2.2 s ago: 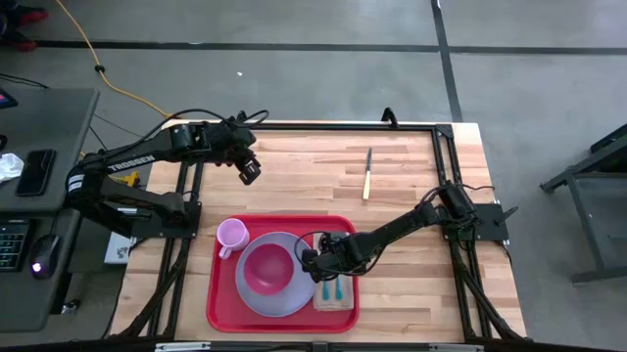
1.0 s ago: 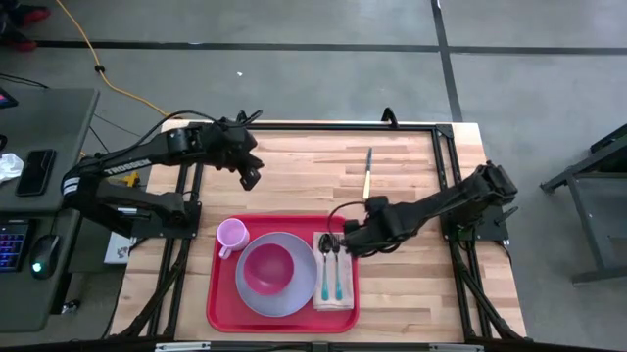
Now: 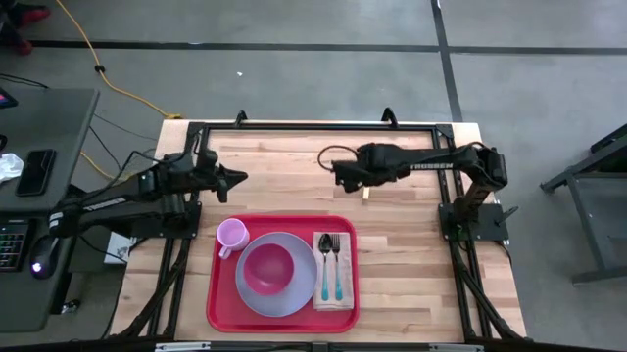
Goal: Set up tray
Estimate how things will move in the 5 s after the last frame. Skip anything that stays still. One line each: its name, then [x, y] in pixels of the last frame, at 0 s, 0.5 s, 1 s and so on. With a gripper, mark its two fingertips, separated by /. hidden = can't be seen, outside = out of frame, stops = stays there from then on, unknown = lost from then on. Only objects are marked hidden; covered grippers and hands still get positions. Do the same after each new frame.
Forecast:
knife with cream handle: [367, 174] [367, 174] [367, 174] [367, 174] [367, 174] [368, 174] [368, 174] [370, 182] [371, 190] [370, 201] [359, 225]
robot's left gripper: [246, 174]/[247, 176] [252, 192]/[253, 195] [252, 199]/[253, 203] [250, 199]/[251, 202] [249, 200]/[250, 204] stops
robot's right gripper: [374, 174]/[375, 174] [370, 166]/[372, 165] [371, 173]/[375, 172] [361, 174]/[371, 173] [361, 169]/[371, 168] [363, 176]/[372, 175] [367, 179]/[371, 178] [371, 178]/[371, 178] [373, 183]/[374, 183] [367, 200]/[367, 200] [356, 234]/[357, 235]

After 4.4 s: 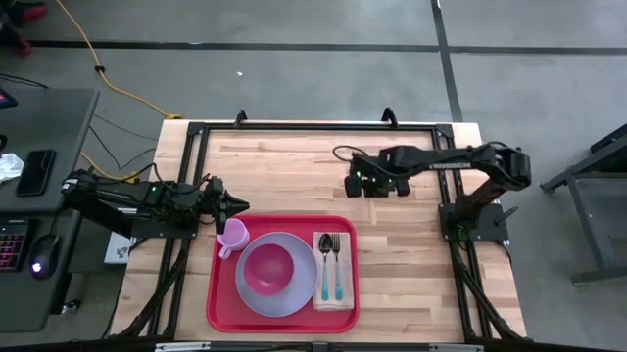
knife with cream handle: [372, 197] [361, 221] [351, 245] [342, 264] [342, 265] [343, 271] stops
robot's right gripper: [368, 195]/[368, 195] [358, 228]/[359, 228] [348, 256]/[349, 256] [341, 265]/[342, 265] [348, 260]/[349, 260] [344, 269]/[344, 269] stops

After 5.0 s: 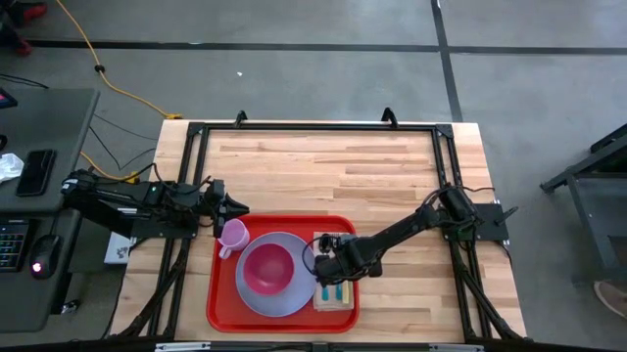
robot's left gripper: [248, 208]/[249, 212] [248, 208]/[249, 212] [245, 206]/[245, 210] [242, 204]/[242, 207] [242, 205]/[241, 209] [244, 212]/[243, 216] [248, 215]/[246, 219] [242, 219]/[240, 224] stops
robot's right gripper: [342, 269]/[347, 269] [342, 267]/[347, 267] [352, 237]/[357, 236] [379, 200]/[384, 198] [391, 189]/[395, 186] [396, 195]/[400, 192] [394, 202]/[396, 199] [394, 208]/[395, 205] [393, 211]/[394, 207] [393, 210]/[393, 206] [403, 207]/[402, 202]

